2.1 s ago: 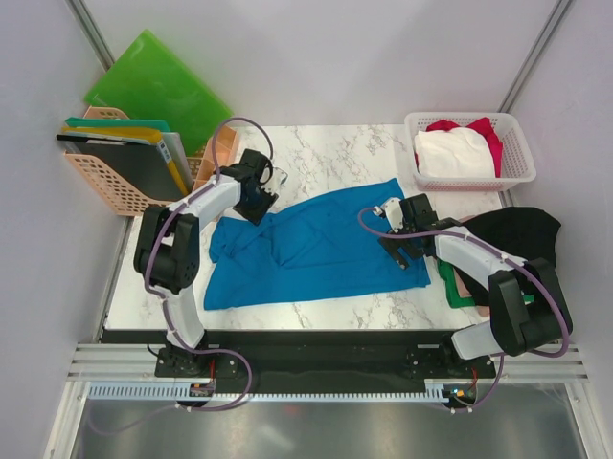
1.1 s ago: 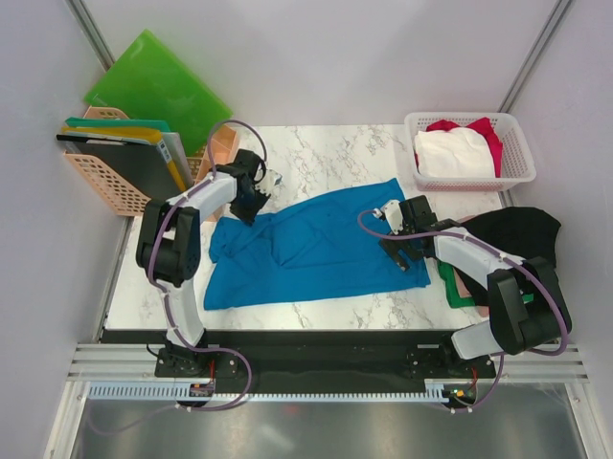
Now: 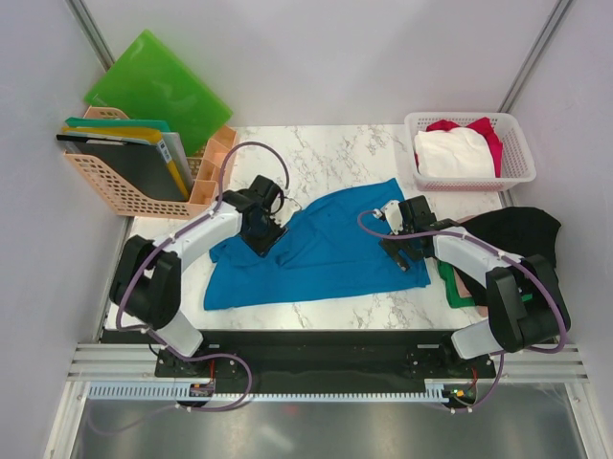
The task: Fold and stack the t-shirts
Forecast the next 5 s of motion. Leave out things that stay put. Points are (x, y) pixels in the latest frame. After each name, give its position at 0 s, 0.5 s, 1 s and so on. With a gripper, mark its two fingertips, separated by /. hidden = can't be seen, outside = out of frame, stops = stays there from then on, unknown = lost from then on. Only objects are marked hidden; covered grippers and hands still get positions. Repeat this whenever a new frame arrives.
robot's left gripper: (256, 246)/(265, 255) (236, 249)/(238, 251) (222, 265)/(231, 273) (233, 260)/(243, 268) (234, 254)/(242, 262) (235, 256)/(235, 256) (230, 243)/(230, 243) (217, 246)/(217, 246) (212, 273)/(212, 273) (203, 269)/(219, 286) (201, 263)/(218, 281)
robot's right gripper: (404, 262)/(426, 242) (403, 262)/(426, 242) (403, 263)/(425, 243) (403, 264)/(425, 243) (403, 264)/(425, 243) (403, 264)/(425, 243) (403, 264)/(425, 243) (403, 264)/(425, 243) (403, 264)/(425, 243) (402, 264)/(424, 243) (396, 225)/(422, 204)

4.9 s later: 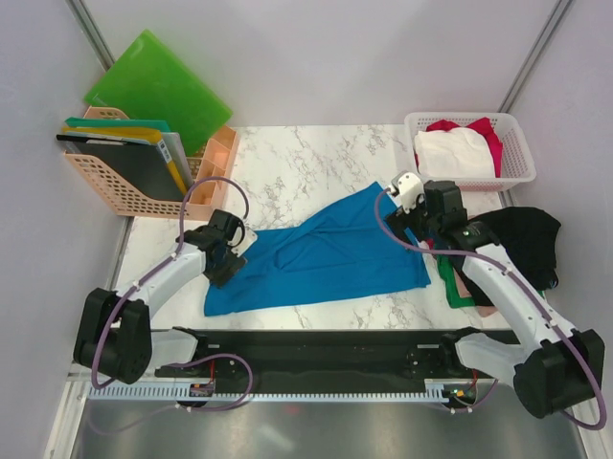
robot's left gripper: (200, 263)/(217, 281) (205, 266)/(222, 283) (206, 266)/(223, 283) (207, 266)/(224, 283) (207, 266)/(224, 283) (207, 266)/(224, 282) (208, 265)/(224, 282) stops
robot's right gripper: (399, 232)/(425, 211) (365, 185)/(386, 169) (380, 178)/(395, 171) (373, 191)/(386, 185) (373, 189)/(378, 187) (379, 189)/(379, 189) (388, 194)/(388, 194) (399, 222)/(399, 222) (408, 253)/(408, 253) (412, 259)/(420, 253) (416, 264)/(432, 250)

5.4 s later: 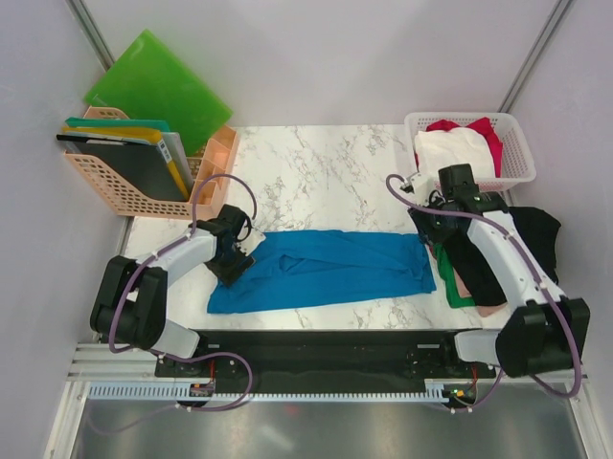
robot's left gripper: (213, 268)/(228, 284) (213, 268)/(229, 284) (213, 268)/(229, 284) (213, 268)/(228, 284) (213, 268)/(228, 284) (206, 260)/(223, 277) (210, 246)/(228, 264) (235, 252)/(251, 270) (237, 254)/(256, 275) stops
robot's right gripper: (420, 240)/(426, 236) (405, 250)/(419, 242) (411, 246)/(413, 244) (420, 240)/(429, 234) (421, 239)/(442, 227) (415, 240)/(441, 226) (389, 256)/(411, 242) (372, 258)/(392, 242) (349, 268)/(365, 248) (326, 277)/(338, 253) (336, 278)/(347, 253)

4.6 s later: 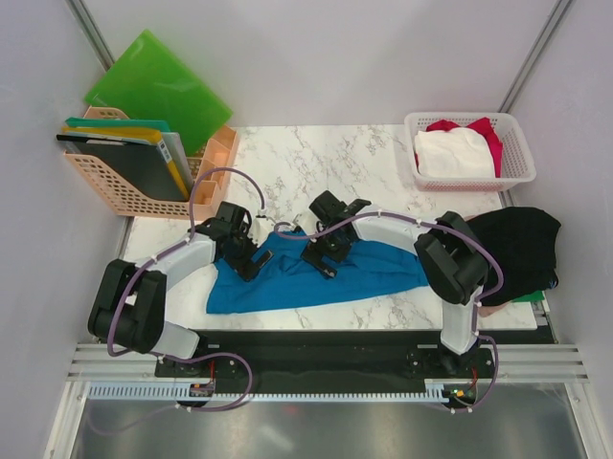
blue t-shirt: (321, 271) (323, 271) (326, 272) (326, 272) (322, 274) (320, 275) (318, 275) (316, 276) (310, 273) (302, 267) (311, 260)
robot's left gripper: (238, 254)/(256, 275) (237, 253)/(256, 275) (239, 252)/(258, 274) (240, 252)/(258, 274) (232, 258)/(251, 279) (228, 259)/(248, 281) (227, 259)/(247, 281) (225, 260)/(245, 282) (226, 268)/(243, 292) (234, 271)/(250, 296) (244, 243)/(260, 265)
robot's right gripper: (326, 277)/(338, 253) (339, 279)/(350, 254) (356, 278)/(366, 253) (365, 253)/(378, 224) (391, 259)/(410, 235) (396, 253)/(414, 235) (403, 251)/(403, 251) (401, 266)/(401, 266) (389, 244)/(389, 244) (379, 226)/(379, 226) (403, 263)/(403, 263)

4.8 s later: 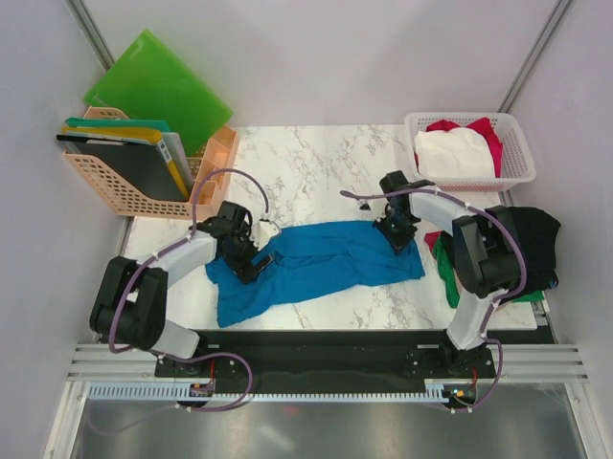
blue t-shirt: (308, 265) (318, 249) (322, 243) (322, 243) (322, 243) (323, 244) (330, 242) (333, 239) (328, 236) (317, 236) (312, 243)
robot's left gripper: (239, 256)/(255, 278) (253, 221)/(269, 241) (260, 193)/(277, 214) (247, 223)/(264, 245) (245, 232)/(263, 253) (245, 242)/(262, 262) (250, 227)/(267, 246) (261, 204)/(278, 222) (271, 185)/(288, 203) (285, 177)/(301, 196) (289, 172)/(304, 191)
robot's right gripper: (396, 252)/(396, 252) (408, 266)/(408, 266) (407, 277)/(407, 277) (403, 259)/(406, 255) (387, 266)/(405, 245) (390, 268)/(408, 249) (394, 280)/(410, 258) (390, 298)/(397, 272) (371, 310)/(371, 284) (322, 332)/(315, 306) (315, 338)/(305, 311)

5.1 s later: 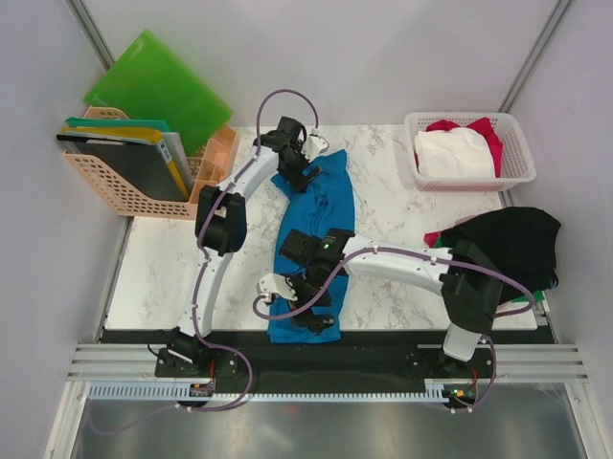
blue t-shirt: (311, 246) (311, 246) (311, 245) (312, 244) (312, 243) (313, 236) (316, 225) stops
robot's left gripper: (289, 171)/(305, 191) (272, 87)/(296, 115) (210, 129)/(244, 158) (228, 233)/(251, 259) (231, 245)/(252, 271) (228, 245)/(250, 270) (230, 247)/(251, 271) (234, 244)/(254, 268) stops
robot's right gripper: (314, 334)/(303, 305) (311, 291)/(303, 253) (328, 223)/(345, 194) (307, 211)/(328, 192) (303, 189)/(324, 173) (309, 173)/(332, 161) (316, 169)/(341, 159) (329, 149)/(355, 126) (349, 296)/(355, 277) (325, 302)/(330, 281) (309, 306)/(312, 287)

